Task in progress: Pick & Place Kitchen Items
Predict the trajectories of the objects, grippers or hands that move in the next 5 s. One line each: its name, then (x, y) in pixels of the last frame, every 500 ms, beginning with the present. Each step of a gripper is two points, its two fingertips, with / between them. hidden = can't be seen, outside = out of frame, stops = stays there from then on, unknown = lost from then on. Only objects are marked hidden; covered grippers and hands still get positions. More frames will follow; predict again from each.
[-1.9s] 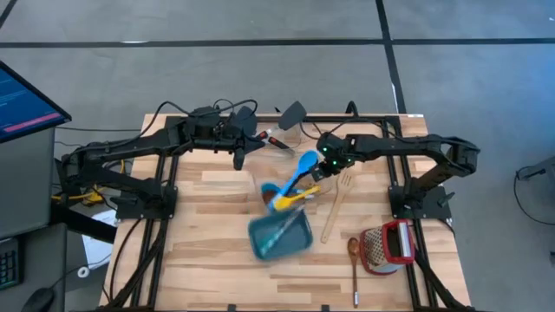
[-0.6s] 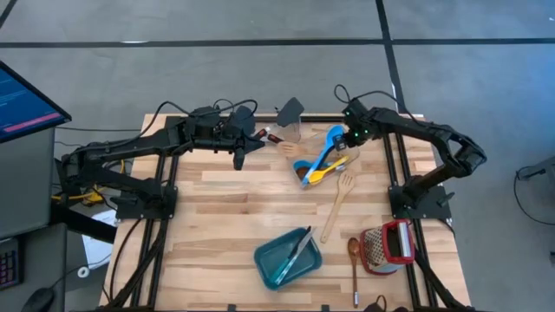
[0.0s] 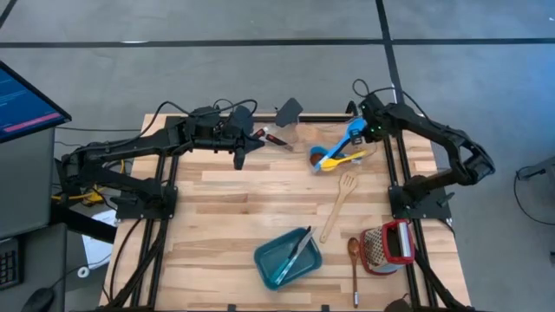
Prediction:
clear plastic container: (343, 150) (340, 144) (337, 139) stops
blue serving spoon: (343, 141) (340, 136) (338, 130) stops
yellow spoon: (341, 161) (337, 154) (334, 146) stops
wooden slotted spoon: (330, 142) (327, 133) (325, 125) stops
robot's right gripper: (366, 139)/(366, 139) (365, 136)/(365, 136) (363, 133)/(363, 133) (360, 133)/(363, 133) (361, 127)/(366, 128) (360, 125)/(363, 126) (343, 155)/(343, 155) (342, 189)/(342, 189) (348, 206)/(348, 206) (337, 220)/(337, 220) (328, 225)/(328, 225)

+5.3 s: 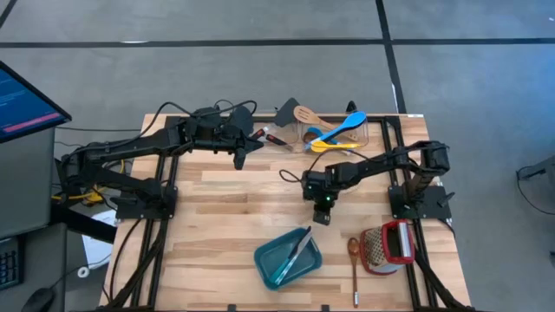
wooden slotted spoon: (334, 198) (331, 193) (328, 189) (328, 188) (328, 188) (328, 188) (328, 187) (328, 184) stops
robot's right gripper: (316, 216)/(316, 216) (312, 206)/(312, 206) (308, 199)/(308, 199) (304, 198)/(304, 198) (313, 213)/(313, 213) (310, 205)/(310, 205) (306, 200)/(306, 200) (303, 201)/(303, 201) (302, 199)/(302, 199) (329, 191)/(329, 191) (344, 189)/(344, 189)

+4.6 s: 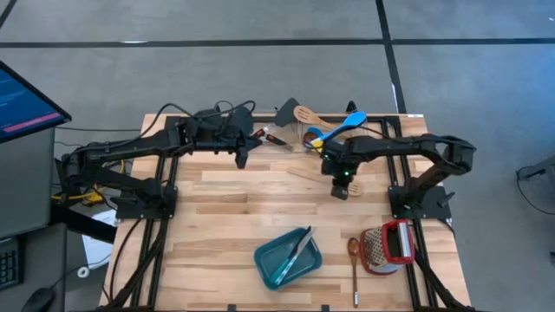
wooden slotted spoon: (328, 180) (328, 180) (326, 180) (323, 178) (322, 178) (318, 180) (314, 185) stops
robot's right gripper: (333, 190)/(333, 190) (344, 187)/(344, 187) (329, 177)/(329, 177) (318, 174)/(318, 174) (313, 181)/(313, 181) (311, 174)/(311, 174) (304, 181)/(304, 181) (312, 177)/(312, 177) (336, 188)/(336, 188) (343, 194)/(343, 194) (343, 187)/(343, 187)

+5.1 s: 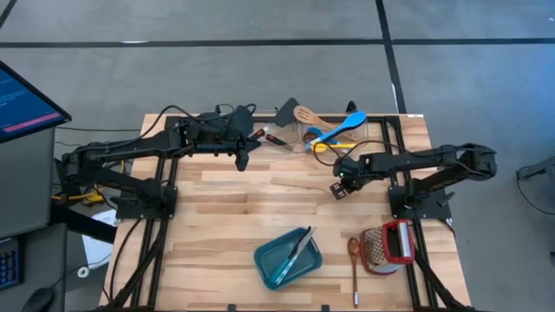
robot's left gripper: (261, 144)/(261, 145) (261, 145)/(261, 145) (265, 142)/(265, 142) (284, 159)/(284, 159) (279, 173)/(279, 173) (277, 173)/(277, 174) (276, 174)/(275, 183) (279, 177)/(278, 187) (276, 179)/(276, 187) stops

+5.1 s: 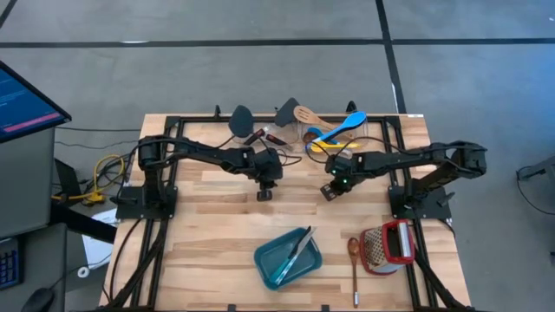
wooden slotted spoon: (306, 185) (304, 182) (304, 140) (297, 106) (291, 96) (291, 95) (291, 95) (296, 95) (303, 94) (310, 94) (332, 96)
robot's left gripper: (276, 182)/(276, 185) (277, 184)/(277, 187) (279, 159)/(280, 163) (261, 120)/(263, 123) (261, 120)/(264, 122) (262, 119)/(264, 122) (262, 120)/(264, 122) (261, 120)/(264, 123) (261, 118)/(265, 123) stops
robot's right gripper: (332, 192)/(332, 192) (322, 178)/(322, 178) (342, 151)/(342, 151) (333, 133)/(333, 133) (321, 116)/(321, 116) (301, 111)/(301, 110) (285, 98)/(287, 97) (288, 92)/(288, 92) (288, 92)/(288, 92) (308, 89)/(308, 89) (328, 93)/(329, 93)

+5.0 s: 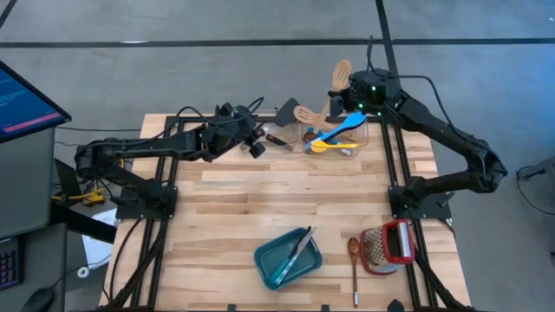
wooden slotted spoon: (332, 96) (343, 101) (343, 108) (335, 114) (329, 124) (325, 127) (322, 130) (320, 133) stops
robot's left gripper: (258, 116)/(263, 122) (257, 116)/(262, 122) (257, 116)/(263, 122) (256, 115)/(262, 121) (255, 116)/(260, 122) (255, 116)/(260, 122) (255, 116)/(260, 122) (253, 119)/(258, 125) (254, 124)/(259, 130) (255, 125)/(260, 131) (263, 136)/(267, 142)
robot's right gripper: (328, 93)/(329, 93) (335, 97)/(336, 97) (339, 104)/(340, 103) (330, 108)/(331, 107) (323, 121)/(323, 120) (320, 129)/(320, 128) (317, 126)/(319, 122) (329, 117)/(329, 117) (342, 109)/(342, 108) (356, 125)/(356, 125) (346, 174)/(346, 174)

